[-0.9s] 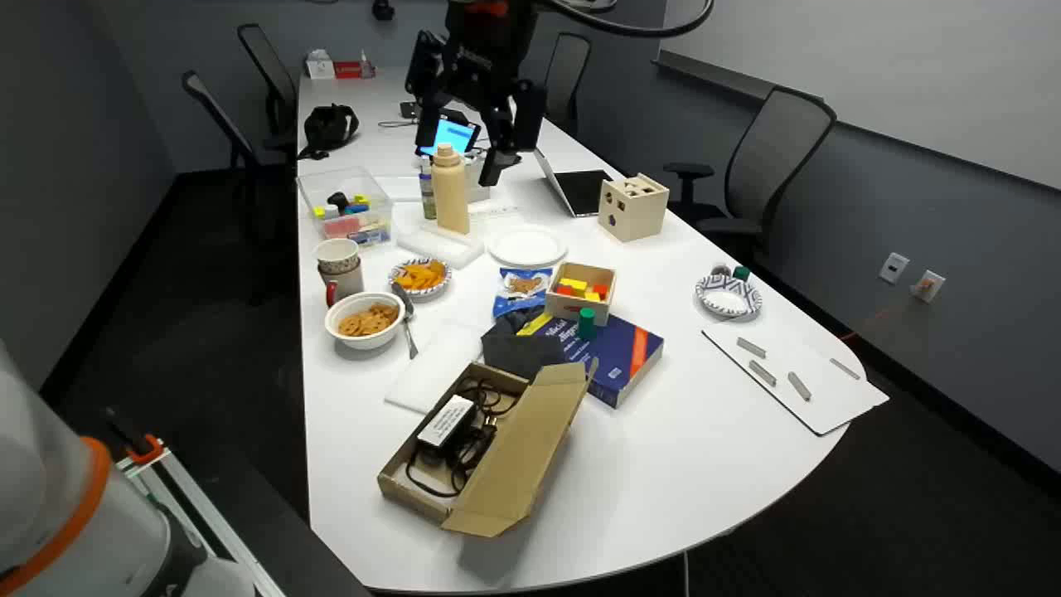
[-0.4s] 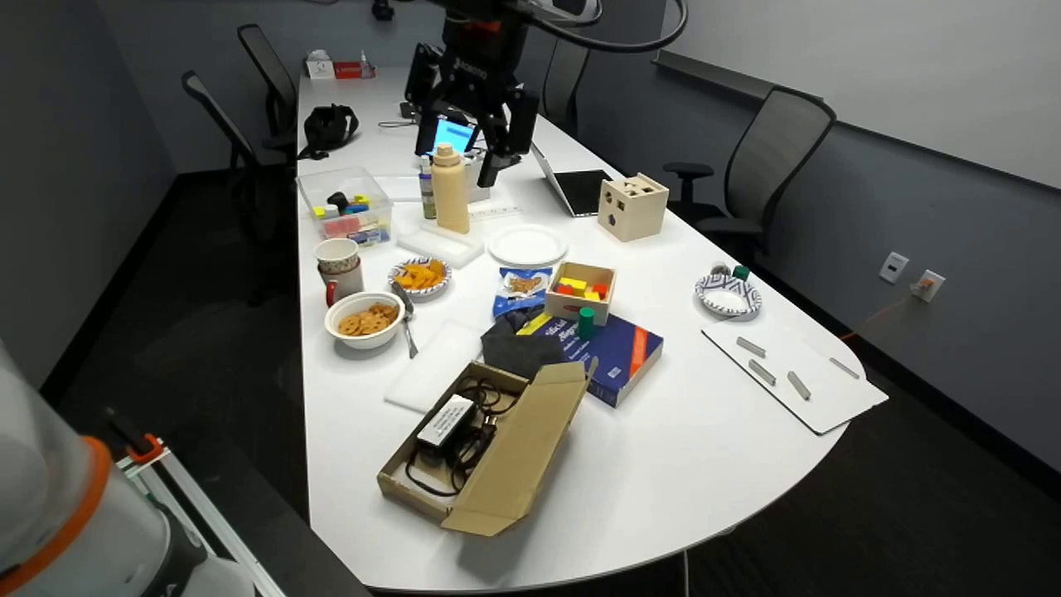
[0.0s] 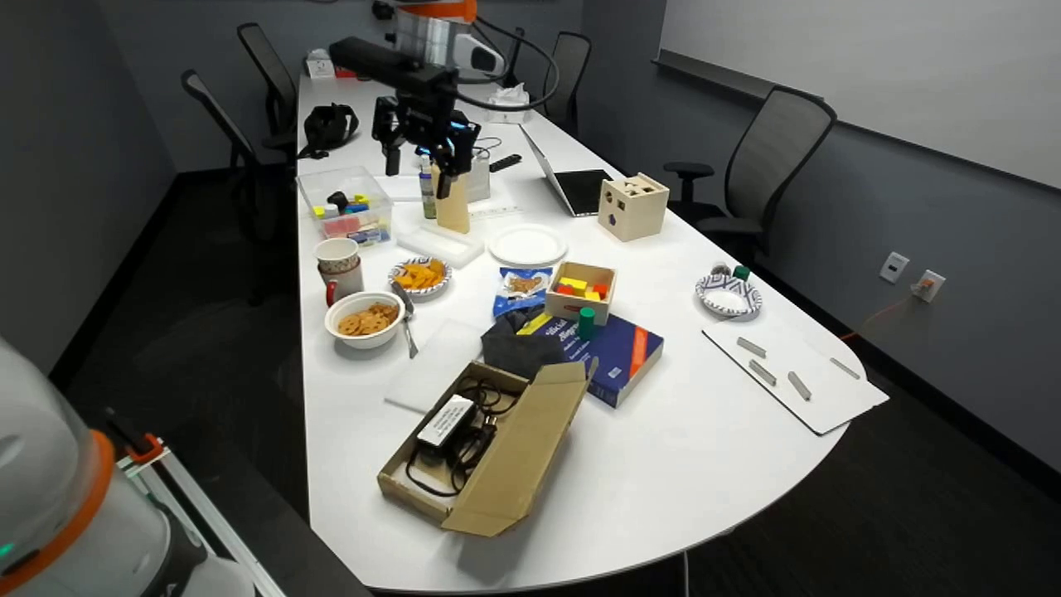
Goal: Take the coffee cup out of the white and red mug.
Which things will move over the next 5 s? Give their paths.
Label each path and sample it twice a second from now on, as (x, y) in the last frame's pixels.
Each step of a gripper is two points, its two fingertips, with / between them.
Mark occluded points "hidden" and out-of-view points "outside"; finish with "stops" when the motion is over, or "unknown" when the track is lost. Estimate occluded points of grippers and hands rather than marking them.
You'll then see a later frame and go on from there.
patterned paper coffee cup: (340, 267) (340, 267) (340, 267) (340, 267) (340, 267) (339, 265) (337, 262) (335, 259) (336, 237) (395, 202) (449, 227)
gripper: (442, 199)/(395, 179) (390, 225)/(348, 213) (390, 245)/(350, 236) (375, 257)/(335, 247) (366, 265)/(326, 257) (378, 261)/(342, 256) (368, 264)/(355, 262) (353, 256)/(352, 256) (354, 230)/(352, 230) (412, 194)/(410, 193) (469, 222)/(468, 222)

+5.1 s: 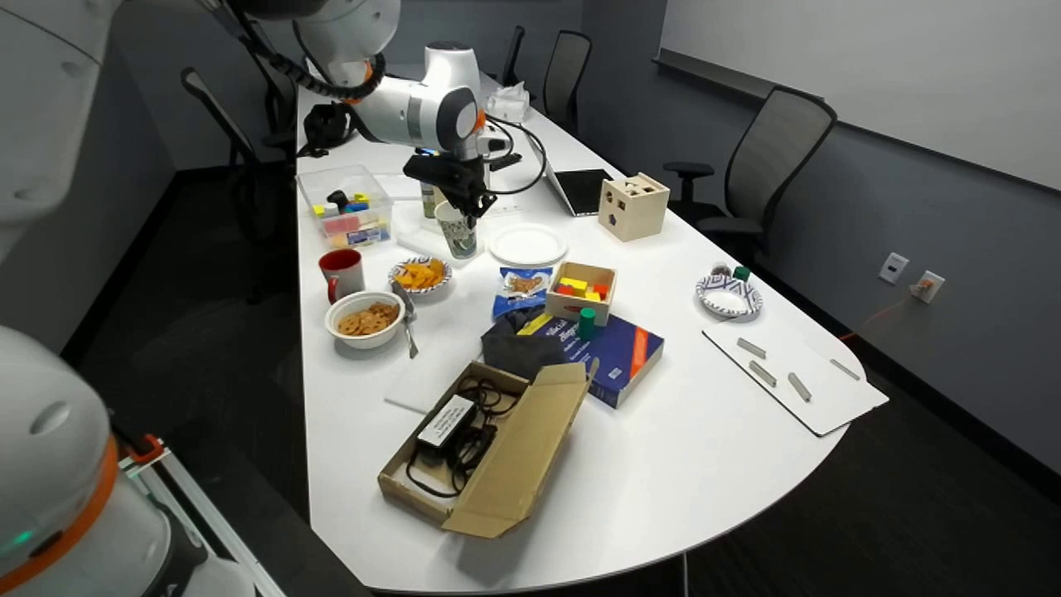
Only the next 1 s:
patterned paper coffee cup: (456, 231) (475, 252) (480, 265)
gripper: (472, 228)/(471, 228) (493, 255)/(492, 254) (497, 265)/(487, 259)

